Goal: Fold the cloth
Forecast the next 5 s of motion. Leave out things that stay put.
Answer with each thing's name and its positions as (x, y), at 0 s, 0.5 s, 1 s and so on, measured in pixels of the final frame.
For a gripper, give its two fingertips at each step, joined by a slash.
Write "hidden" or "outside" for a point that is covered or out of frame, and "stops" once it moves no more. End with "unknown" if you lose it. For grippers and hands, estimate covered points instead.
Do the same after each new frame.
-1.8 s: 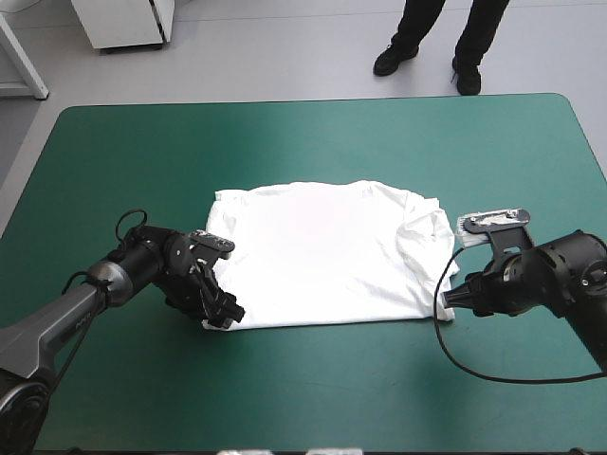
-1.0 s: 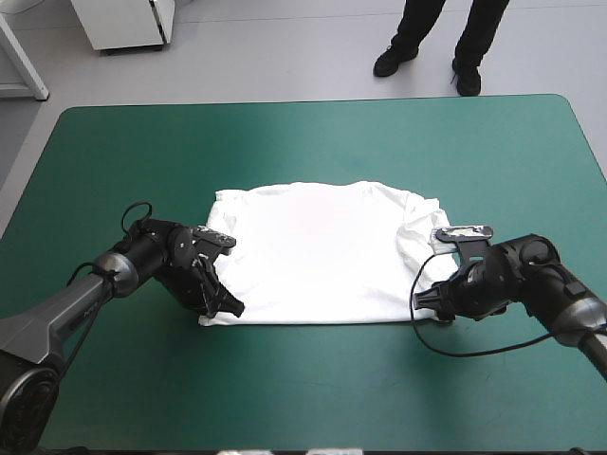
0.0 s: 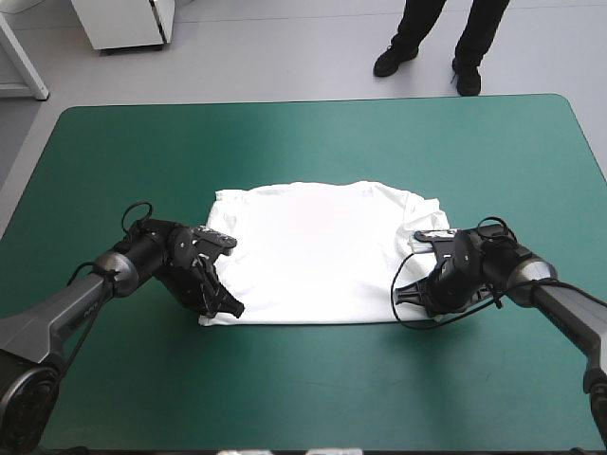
white cloth: (327, 254) (327, 257) (327, 254) (326, 239) (337, 227) stops
left gripper: (241, 312)/(236, 316) (239, 309)/(234, 314) (235, 287)/(231, 292) (239, 245)/(236, 251) (257, 220)/(255, 224) (264, 229)/(260, 232) (263, 222)/(256, 204) (281, 215)/(276, 195) (313, 223)/(310, 208) (333, 230)/(329, 229) (341, 232)/(336, 235)
right gripper: (396, 297)/(402, 301) (403, 291)/(408, 295) (408, 270)/(412, 274) (400, 233)/(405, 236) (390, 184)/(395, 188) (391, 203)/(396, 208) (400, 200)/(415, 214) (435, 193)/(451, 208) (464, 194)/(478, 211) (455, 184)/(463, 202) (443, 188)/(444, 209)

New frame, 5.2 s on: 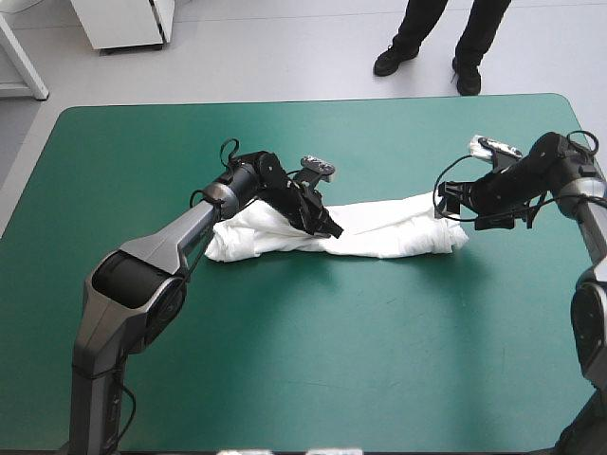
white cloth: (336, 228) (335, 228) (328, 228) (332, 209) (330, 208) (298, 210) (273, 222) stops
left gripper: (341, 232)/(337, 236) (342, 229)/(338, 233) (341, 229)/(337, 233) (341, 228)/(336, 232) (325, 208)/(320, 211) (199, 143)/(186, 112) (164, 154)/(152, 109) (165, 157)/(154, 113) (161, 160)/(150, 113) stops
right gripper: (439, 191)/(437, 213) (429, 194)/(426, 225) (416, 193)/(421, 223) (418, 143)/(418, 170) (413, 143)/(412, 169) (336, 157)/(332, 174) (261, 194)/(256, 207) (289, 172)/(286, 185) (330, 165)/(329, 186) (326, 188)/(323, 215) (316, 198)/(319, 224)

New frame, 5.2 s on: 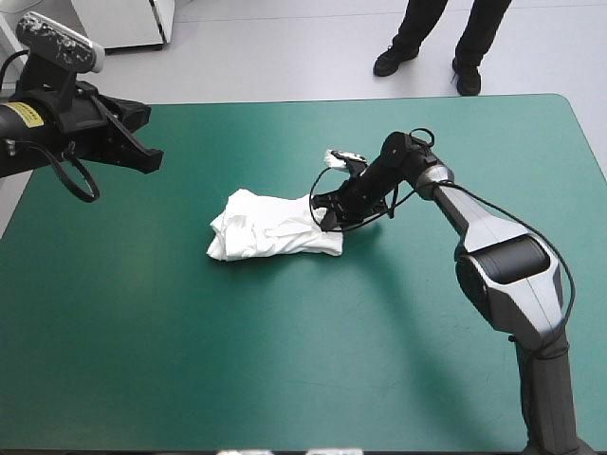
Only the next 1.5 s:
white cloth: (275, 226) (345, 219) (462, 226) (534, 255)
right gripper: (313, 202)/(322, 227) (373, 197)/(394, 221) (487, 212)/(515, 242) (564, 238)/(592, 279)

